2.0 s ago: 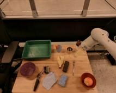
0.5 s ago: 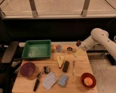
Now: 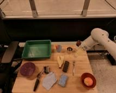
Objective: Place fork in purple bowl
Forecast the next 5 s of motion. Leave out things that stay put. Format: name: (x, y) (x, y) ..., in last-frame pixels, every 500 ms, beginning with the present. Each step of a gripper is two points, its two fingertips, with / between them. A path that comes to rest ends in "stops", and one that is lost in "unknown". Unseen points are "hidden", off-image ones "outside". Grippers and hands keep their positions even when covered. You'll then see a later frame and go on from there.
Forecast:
metal fork: (74, 68) (74, 68) (74, 68) (74, 68) (74, 68) (74, 68) (74, 68) (73, 69) (73, 70) (72, 68) (73, 58)
robot's right gripper: (74, 57)/(78, 49) (74, 58)/(76, 49) (73, 62)/(74, 52) (72, 64)/(74, 54) (72, 65)/(74, 56) (71, 67)/(74, 59) (71, 69)/(74, 61) (72, 67)/(73, 63) (73, 65)/(73, 65) (73, 61)/(73, 61) (74, 53)/(74, 53)

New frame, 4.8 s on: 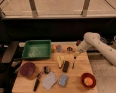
metal fork: (74, 62) (72, 54) (59, 53) (46, 52) (37, 52) (34, 54) (32, 56) (26, 57) (22, 62) (21, 68) (24, 70)
robot's right gripper: (74, 56)/(74, 56) (73, 49)/(73, 48) (63, 42)/(63, 42) (49, 43)/(49, 42) (33, 49)/(32, 48) (31, 49)/(31, 49) (31, 49)/(31, 49) (24, 51)/(24, 50) (20, 56)/(20, 55) (20, 62)/(20, 61) (22, 64)/(22, 63)

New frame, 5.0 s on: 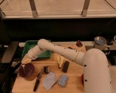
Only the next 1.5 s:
metal fork: (24, 70) (25, 70) (27, 70) (28, 71)
robot's right gripper: (22, 64)/(22, 63) (24, 66)/(24, 63) (26, 68)/(26, 59) (26, 69)/(27, 58)

